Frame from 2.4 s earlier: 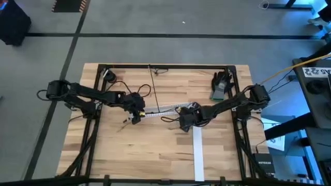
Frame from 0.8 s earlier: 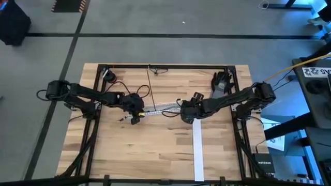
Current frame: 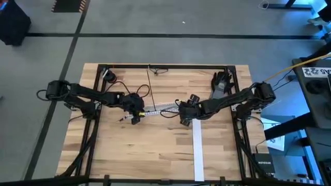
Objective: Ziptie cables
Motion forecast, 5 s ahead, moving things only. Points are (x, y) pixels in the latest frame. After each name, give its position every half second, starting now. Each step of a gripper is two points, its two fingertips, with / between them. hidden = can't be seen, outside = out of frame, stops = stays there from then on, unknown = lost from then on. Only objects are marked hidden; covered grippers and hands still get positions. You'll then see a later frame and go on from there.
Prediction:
right gripper: (180, 104)/(179, 107) (180, 103)/(179, 107) (179, 104)/(178, 107) (179, 104)/(178, 107) (179, 104)/(178, 107) (179, 102)/(177, 105) (176, 98)/(175, 100) (175, 103)/(174, 105) (176, 102)/(176, 105) (178, 96)/(178, 98) (177, 97)/(177, 99)

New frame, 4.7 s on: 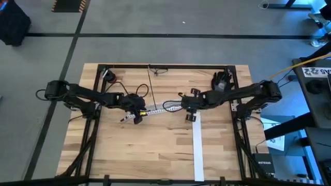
right gripper: (179, 94)/(178, 96) (178, 95)/(178, 97) (179, 93)/(179, 95) (179, 94)/(178, 96) (180, 92)/(179, 94) (179, 92)/(178, 94) (175, 92)/(175, 94) (176, 89)/(175, 91) (184, 91)/(183, 93) (195, 95)/(193, 97) (200, 100)/(197, 103)

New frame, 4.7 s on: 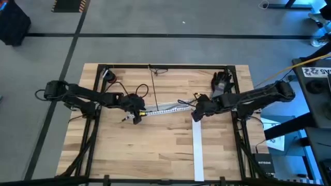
long white duct cover: (198, 146) (198, 146) (198, 146) (198, 146) (198, 146) (198, 146) (199, 146) (204, 144) stops
left gripper: (148, 111)/(148, 115) (148, 111)/(148, 115) (148, 111)/(148, 115) (148, 111)/(148, 115) (148, 111)/(148, 115) (148, 111)/(148, 115) (148, 111)/(148, 115) (148, 111)/(148, 115) (137, 110)/(137, 115) (134, 107)/(134, 114) (140, 106)/(140, 113)
right gripper: (196, 94)/(194, 96) (202, 104)/(199, 108) (201, 116)/(197, 124) (201, 117)/(195, 125) (202, 118)/(194, 125) (198, 114)/(190, 122) (196, 117)/(190, 121) stops

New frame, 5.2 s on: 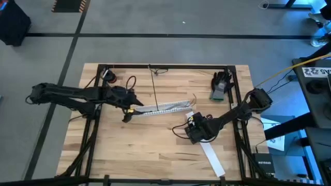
grey slotted cable duct: (160, 108) (160, 108) (159, 108) (158, 107) (148, 113) (145, 114) stops
long white duct cover: (205, 144) (206, 143) (206, 143) (206, 143) (208, 142) (210, 141) (205, 129) (202, 121) (201, 117) stops
bundle of cables: (160, 110) (160, 110) (159, 109) (158, 108) (147, 113) (144, 115) stops
black zip tie: (154, 90) (154, 90) (153, 90) (151, 89) (144, 94) (141, 96) stops
left gripper: (144, 105)/(144, 113) (161, 103)/(161, 111) (167, 103)/(167, 112) (165, 105)/(165, 116) (157, 110)/(156, 123) (157, 110)/(156, 122) (161, 111)/(160, 120) (164, 111)/(163, 119) (167, 111)/(166, 118) (169, 111)/(167, 118) (170, 111)/(168, 119)
right gripper: (193, 117)/(188, 121) (193, 117)/(187, 121) (193, 117)/(187, 121) (192, 117)/(187, 121) (192, 117)/(187, 121) (193, 117)/(187, 121) (185, 111)/(182, 119) (179, 107)/(178, 118) (178, 104)/(178, 116) stops

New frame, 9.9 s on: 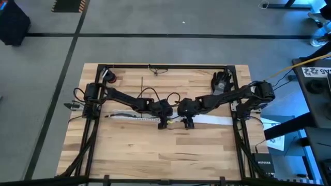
left gripper: (173, 112)/(173, 122) (173, 112)/(173, 122) (173, 112)/(173, 122) (170, 111)/(170, 121) (167, 110)/(166, 121) (163, 110)/(161, 121) (159, 110)/(157, 120) (157, 110)/(155, 120) (158, 110)/(156, 119) (160, 110)/(158, 120) (161, 111)/(159, 120)

